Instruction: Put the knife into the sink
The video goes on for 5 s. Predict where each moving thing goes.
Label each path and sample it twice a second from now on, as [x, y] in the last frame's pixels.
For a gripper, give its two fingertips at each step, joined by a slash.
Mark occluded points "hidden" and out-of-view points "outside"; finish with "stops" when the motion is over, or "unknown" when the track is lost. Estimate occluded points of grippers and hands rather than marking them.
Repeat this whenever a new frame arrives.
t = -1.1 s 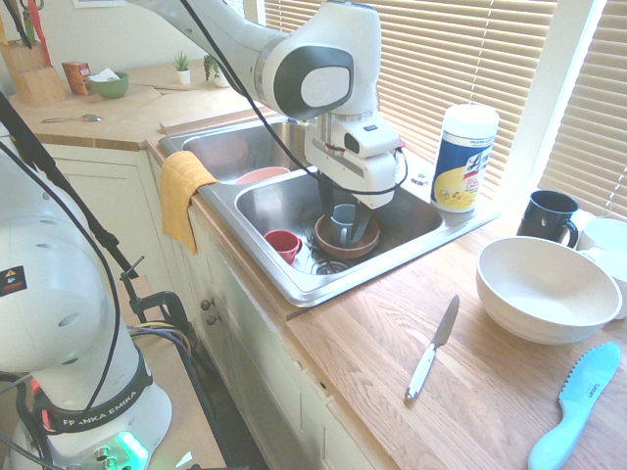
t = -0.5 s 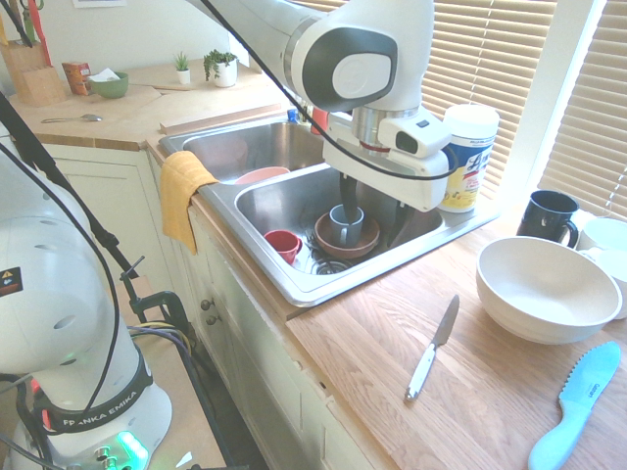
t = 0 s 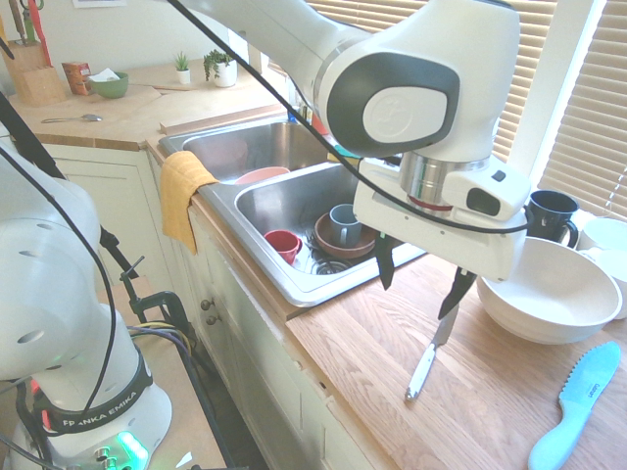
silver table knife: [434, 347] [434, 347] [434, 347] [434, 347] [434, 347] [437, 347] [421, 313] [376, 242] [345, 221] [343, 247] [349, 265]
gripper: [439, 309]/[389, 282] [453, 354]/[401, 323] [460, 374]/[407, 341] [460, 381]/[409, 348] [445, 373]/[420, 357] [437, 365]/[429, 360] [427, 327]/[424, 325] [368, 244]/[366, 243] [328, 230]/[327, 228] [335, 258]/[333, 256] [339, 278]/[338, 276]

